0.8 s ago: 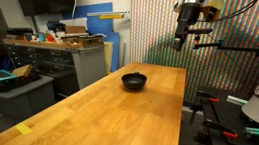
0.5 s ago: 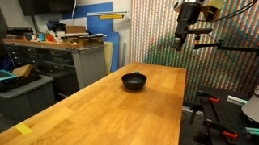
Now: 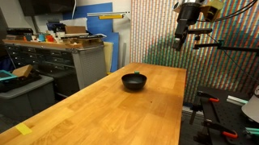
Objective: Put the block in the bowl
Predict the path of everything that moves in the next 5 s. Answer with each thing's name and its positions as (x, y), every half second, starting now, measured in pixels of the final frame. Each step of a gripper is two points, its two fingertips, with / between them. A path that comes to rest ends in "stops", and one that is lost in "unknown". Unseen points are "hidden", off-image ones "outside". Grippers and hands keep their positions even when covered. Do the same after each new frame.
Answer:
gripper: (177, 51)/(175, 49) (177, 52)/(175, 51) (168, 50)/(166, 51) (155, 52)/(152, 55) (145, 57)/(143, 61) (142, 60)/(140, 65) (140, 62)/(139, 67) (138, 66)/(137, 71) (138, 68)/(139, 73) (139, 71)/(139, 73) (139, 71)/(139, 73)

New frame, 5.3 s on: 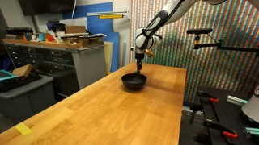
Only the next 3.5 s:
green block: (136, 73) (134, 70) (129, 64) (131, 70) (133, 76) (135, 81) stops
gripper: (138, 71)/(139, 73) (136, 68)/(137, 70) (131, 62)/(132, 64) (127, 63)/(128, 65) (132, 72)/(133, 74) (138, 78)/(139, 81) (135, 76)/(137, 81) (134, 71)/(136, 77)

